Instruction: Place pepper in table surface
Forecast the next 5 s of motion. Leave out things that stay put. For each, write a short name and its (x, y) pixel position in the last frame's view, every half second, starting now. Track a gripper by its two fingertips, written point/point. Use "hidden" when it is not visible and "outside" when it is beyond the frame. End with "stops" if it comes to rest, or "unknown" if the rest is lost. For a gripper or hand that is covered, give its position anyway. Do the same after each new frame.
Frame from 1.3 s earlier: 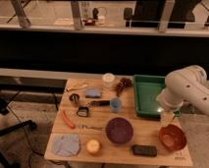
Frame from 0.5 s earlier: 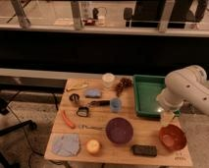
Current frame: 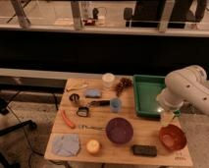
robot's right gripper: (163, 123)/(157, 99) (163, 123)/(157, 99) (162, 125)/(155, 101) (157, 129)/(150, 104) (149, 133)/(141, 108) (143, 137)/(134, 112) (139, 140)/(130, 114) (133, 140)/(123, 115) (124, 140)/(114, 116) (121, 139)/(109, 116) (120, 139)/(108, 116)

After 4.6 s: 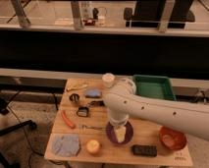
robot's right gripper: (120, 139)/(109, 116) (118, 139)/(107, 116) (103, 137)/(91, 115) (92, 134)/(81, 114) (88, 135)/(76, 116) (84, 136)/(73, 118) (86, 138)/(74, 120) (72, 141)/(60, 125) (58, 141)/(44, 125) (60, 135)/(47, 120) (64, 133)/(45, 123)

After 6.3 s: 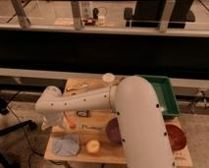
metal fork: (90, 127) (90, 127) (90, 127) (90, 127) (89, 126) (87, 127) (85, 128) (83, 128) (81, 127) (81, 128) (83, 128)
robot's right gripper: (66, 130)/(43, 130) (66, 128)/(42, 131) (69, 118)/(45, 121) (74, 119)/(51, 119) (73, 124)/(51, 125) (72, 124)/(49, 126) (72, 123)/(50, 126) (70, 121)/(52, 124) (69, 121)/(54, 124) (70, 122)/(55, 124) (64, 123)/(61, 123)

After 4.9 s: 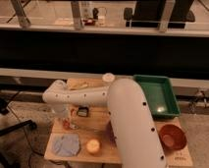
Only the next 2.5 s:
red chili pepper: (65, 121) (61, 121) (60, 121) (58, 119) (56, 119) (55, 118)
robot's right gripper: (65, 123)/(60, 124) (62, 124)/(60, 124) (60, 123)/(58, 124) (58, 122)/(55, 122) (55, 121)/(52, 121) (55, 120)/(52, 121)

